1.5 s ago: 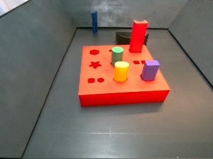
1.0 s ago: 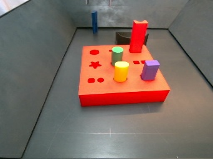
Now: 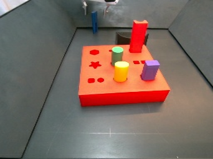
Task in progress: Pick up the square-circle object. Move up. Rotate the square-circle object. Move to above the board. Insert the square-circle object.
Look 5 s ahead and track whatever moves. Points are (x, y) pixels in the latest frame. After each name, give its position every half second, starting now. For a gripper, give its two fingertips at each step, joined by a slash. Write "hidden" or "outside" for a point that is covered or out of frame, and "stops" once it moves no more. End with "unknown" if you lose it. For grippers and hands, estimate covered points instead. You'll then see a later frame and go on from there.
blue two-pronged square-circle peg: (95, 22) (95, 22) (95, 22) (94, 22) (94, 22) (94, 16) (94, 9) (94, 4) (93, 1) stops
gripper: (104, 18)/(88, 15) (104, 21)/(88, 19) (100, 22)/(91, 20) (98, 21)/(91, 20) (98, 22)/(91, 20) (98, 15)/(91, 14) (99, 7)/(91, 7) outside outside outside outside

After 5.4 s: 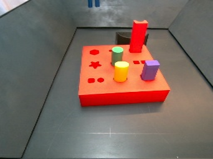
blue two-pronged square-circle peg: (94, 0) (94, 0) (94, 0) (94, 1) (94, 1) (93, 2) (92, 4) (93, 12) (93, 23) (94, 34) (95, 36)
gripper: outside outside outside outside outside outside outside (89, 8)/(99, 8) (90, 23)/(99, 24) (91, 35)/(99, 35) (85, 29)/(106, 29)

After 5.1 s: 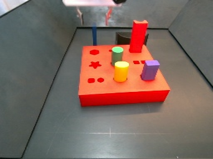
gripper: (85, 26)/(106, 26) (84, 17)/(105, 16) (84, 18)/(104, 15) (86, 19)/(102, 14) (89, 20)/(99, 13) (93, 20)/(96, 13) (97, 20)/(93, 13) (100, 19)/(89, 13) (103, 18)/(86, 14) (105, 17)/(84, 15) (105, 17)/(83, 17)

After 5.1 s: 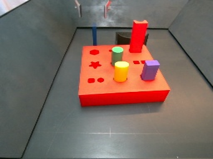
blue two-pronged square-circle peg: (95, 36) (95, 36) (93, 34) (90, 23) (88, 10) hidden hidden hidden hidden (101, 0) (100, 2)
gripper: (105, 18)/(83, 18) (104, 31)/(84, 31) (99, 35)/(90, 35) (97, 22)/(87, 22) (94, 5)/(84, 5) outside outside outside outside outside outside

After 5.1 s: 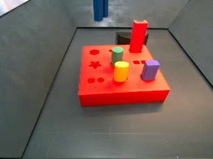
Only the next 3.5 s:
blue two-pronged square-circle peg: (100, 3) (97, 19) (94, 31) (94, 40) (92, 50) (91, 60) (91, 64) (94, 64)
gripper: outside (106, 20)/(95, 16) (98, 35)/(93, 29) (100, 47)/(98, 39) (92, 55)/(92, 46) (97, 67)/(97, 58) (92, 71)/(92, 62) (97, 70)/(97, 61)

